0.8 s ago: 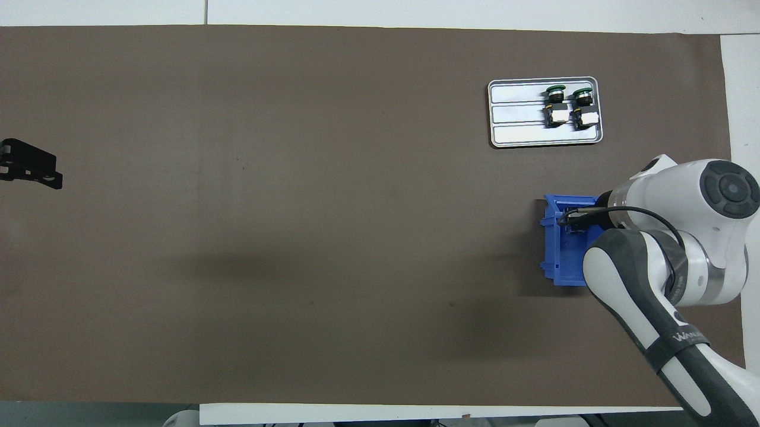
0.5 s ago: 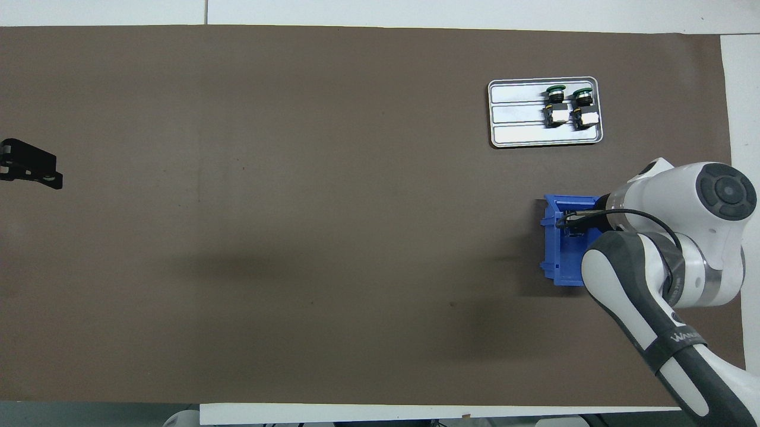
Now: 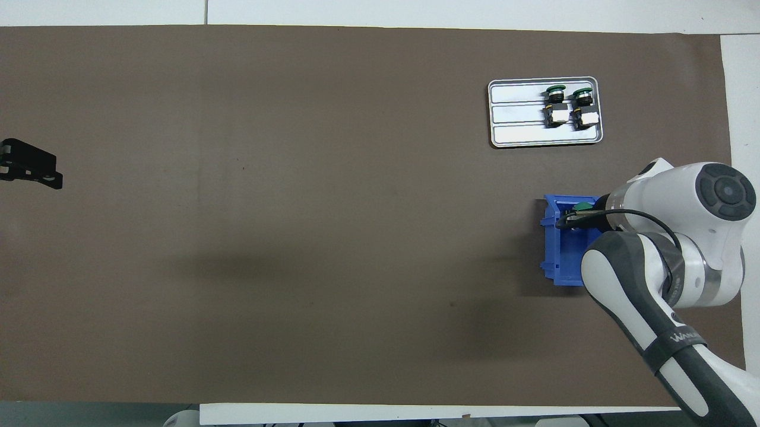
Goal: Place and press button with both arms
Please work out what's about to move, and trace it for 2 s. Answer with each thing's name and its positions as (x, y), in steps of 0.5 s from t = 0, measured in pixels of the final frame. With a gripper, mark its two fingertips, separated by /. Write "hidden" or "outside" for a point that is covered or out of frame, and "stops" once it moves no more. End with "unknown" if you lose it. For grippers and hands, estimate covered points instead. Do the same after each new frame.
robot's right gripper: (587, 223)/(564, 223) (592, 219)/(568, 220) (649, 195)/(602, 195) (753, 170)/(686, 169) outside/(708, 168)

